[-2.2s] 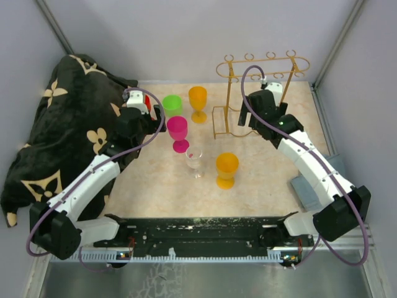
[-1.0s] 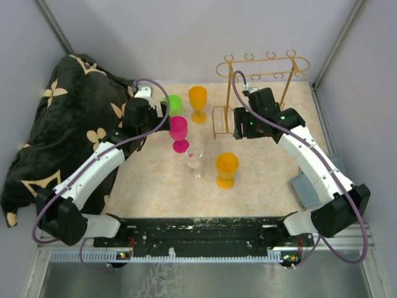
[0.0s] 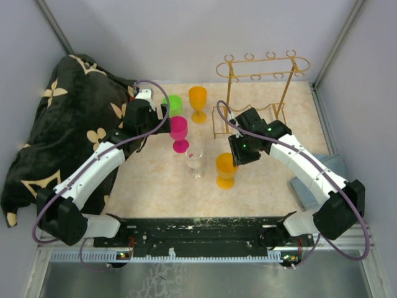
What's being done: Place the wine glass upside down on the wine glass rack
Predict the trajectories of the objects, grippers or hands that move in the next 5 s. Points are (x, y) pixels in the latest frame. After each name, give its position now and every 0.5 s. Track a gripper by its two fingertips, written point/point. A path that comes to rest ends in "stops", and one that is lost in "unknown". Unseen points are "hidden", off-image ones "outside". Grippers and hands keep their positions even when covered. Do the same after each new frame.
orange plastic wine glass: (226, 169) (226, 171) (230, 162) (233, 130) (232, 85) (220, 61) (211, 60) (209, 62) (204, 65) (199, 63) (193, 58)
robot's left gripper: (149, 123)/(170, 121) (149, 123)/(170, 122) (150, 123)/(170, 122) (156, 111)/(176, 110) (143, 93)/(159, 89) (156, 79)/(163, 77) (167, 71)/(159, 69) (166, 65)/(153, 62) (168, 64)/(161, 63) (163, 62)/(163, 62) (154, 55)/(154, 55)
robot's right gripper: (235, 165)/(242, 163) (236, 163)/(238, 163) (241, 160)/(242, 160) (248, 125)/(249, 125) (249, 88)/(250, 88) (233, 59)/(233, 59) (226, 57)/(226, 57) (222, 60)/(222, 60) (214, 62)/(214, 62) (213, 62)/(213, 62) (218, 66)/(217, 66)

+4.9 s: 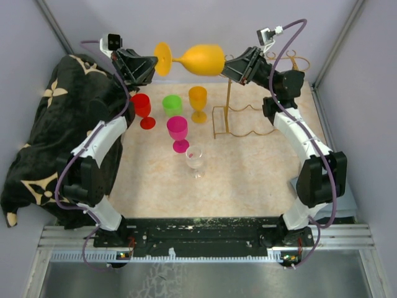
orange plastic wine glass: (194, 60) (183, 52) (188, 38) (190, 37) (201, 41) (208, 40) (211, 45) (216, 50) (220, 52) (225, 57) (226, 61)
robot's left gripper: (157, 57)/(157, 57) (146, 51)/(146, 51) (160, 35)/(160, 35) (176, 31)/(176, 31) (191, 36)/(191, 36) (201, 35)/(201, 35) (206, 37)/(206, 37) (213, 44)/(213, 44) (217, 45)/(217, 45) (221, 48)/(221, 48) (223, 55)/(223, 55)
robot's right gripper: (215, 65)/(214, 65) (234, 71)/(234, 70) (243, 76)/(245, 75) (249, 83)/(253, 82) (249, 88)/(252, 87) (250, 91)/(253, 90) (250, 95)/(254, 94) (252, 99)/(256, 98) (251, 101)/(255, 101) stops

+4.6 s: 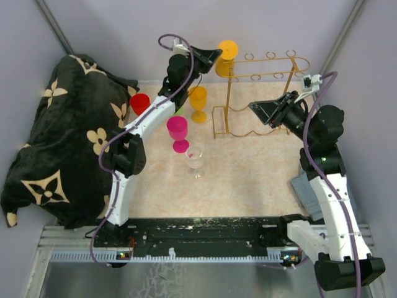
orange plastic wine glass: (226, 59) (226, 62) (226, 66) (226, 69) (226, 74) stops
robot's left gripper: (222, 51)/(222, 51) (222, 56)/(222, 56) (223, 58)/(223, 58) (222, 59)/(222, 59) (222, 63)/(223, 61) (216, 64)/(218, 60) (196, 67)/(199, 63) (140, 71)/(145, 67) (129, 91)/(135, 87) (126, 99)/(131, 96) (129, 104)/(131, 103)

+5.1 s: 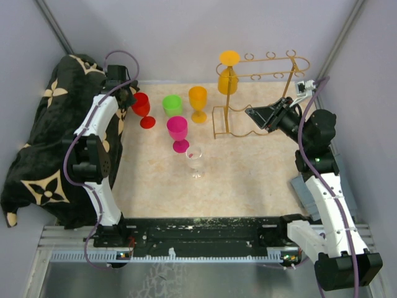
red plastic wine glass: (143, 109) (143, 108) (152, 71) (163, 48) (175, 46) (181, 53) (186, 55) (190, 55) (188, 56) (188, 59) (191, 62)
robot's left gripper: (130, 105)/(130, 104) (130, 105)/(130, 105) (136, 72)/(136, 72) (152, 42)/(152, 42) (166, 40)/(166, 40) (177, 52)/(177, 52) (178, 50)/(178, 50) (186, 51)/(186, 51) (183, 50)/(183, 50) (181, 52)/(181, 52) (186, 56)/(186, 56)
robot's right gripper: (248, 108)/(251, 108) (247, 109)/(250, 109) (247, 110)/(250, 110) (246, 111)/(250, 110) (247, 100)/(250, 100) (238, 76)/(238, 76) (246, 67)/(241, 65) (239, 66)/(232, 65) (238, 67)/(231, 66) (236, 71)/(229, 69) (231, 73)/(225, 71)

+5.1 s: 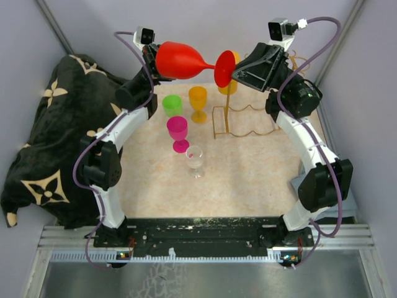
red plastic wine glass: (192, 63) (194, 64) (211, 53) (247, 34) (263, 22) (278, 24) (282, 30) (271, 35) (260, 40) (251, 46) (249, 53)
robot's left gripper: (186, 57)/(186, 57) (188, 58)/(188, 58) (174, 57)/(170, 56) (164, 60)/(161, 59) (163, 66)/(160, 65) (163, 67)/(160, 66) (164, 67)/(161, 66) stops
robot's right gripper: (230, 72)/(226, 71) (226, 72)/(226, 72) (236, 63)/(236, 62) (262, 42)/(262, 42) (272, 26)/(272, 26) (283, 25)/(283, 26) (285, 30)/(285, 30) (273, 32)/(273, 32) (259, 35)/(260, 35) (254, 41)/(254, 41) (251, 47)/(251, 47)

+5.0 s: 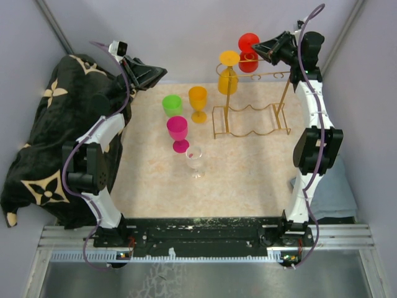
red plastic wine glass: (249, 53) (249, 57) (249, 62) (249, 69) (250, 75) (251, 76) (254, 75) (253, 76) (250, 74) stops
robot's left gripper: (165, 69)/(162, 68) (165, 70)/(162, 69) (166, 71)/(162, 70) (166, 71)/(162, 70) (166, 71)/(162, 70) (165, 72)/(162, 70) (166, 72)/(162, 71) (166, 72)/(162, 71) (166, 72)/(162, 71) (167, 74)/(165, 73) (163, 61)/(163, 60)
robot's right gripper: (251, 47)/(251, 47) (251, 50)/(251, 51) (251, 55)/(251, 55) (251, 57)/(251, 57) (251, 58)/(252, 60) (254, 57)/(256, 60) (256, 58)/(258, 62) (256, 58)/(258, 62) (259, 54)/(261, 58) (259, 55)/(262, 59) (266, 42)/(269, 46)

